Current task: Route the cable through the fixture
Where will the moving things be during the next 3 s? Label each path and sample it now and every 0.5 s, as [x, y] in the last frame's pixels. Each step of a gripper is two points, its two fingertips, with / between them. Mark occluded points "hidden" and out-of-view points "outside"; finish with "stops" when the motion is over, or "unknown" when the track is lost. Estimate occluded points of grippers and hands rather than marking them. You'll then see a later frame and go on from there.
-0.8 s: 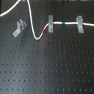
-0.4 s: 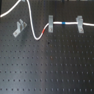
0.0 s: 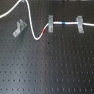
white cable with colored bands: [40, 37] [40, 36] [42, 33] [42, 30] stops
robot gripper: [23, 2]/[24, 1] [21, 9]/[22, 8] [19, 17]/[20, 15] [18, 20]/[19, 19] [17, 21]/[19, 20] [16, 23]/[18, 21] [17, 24]/[18, 23]

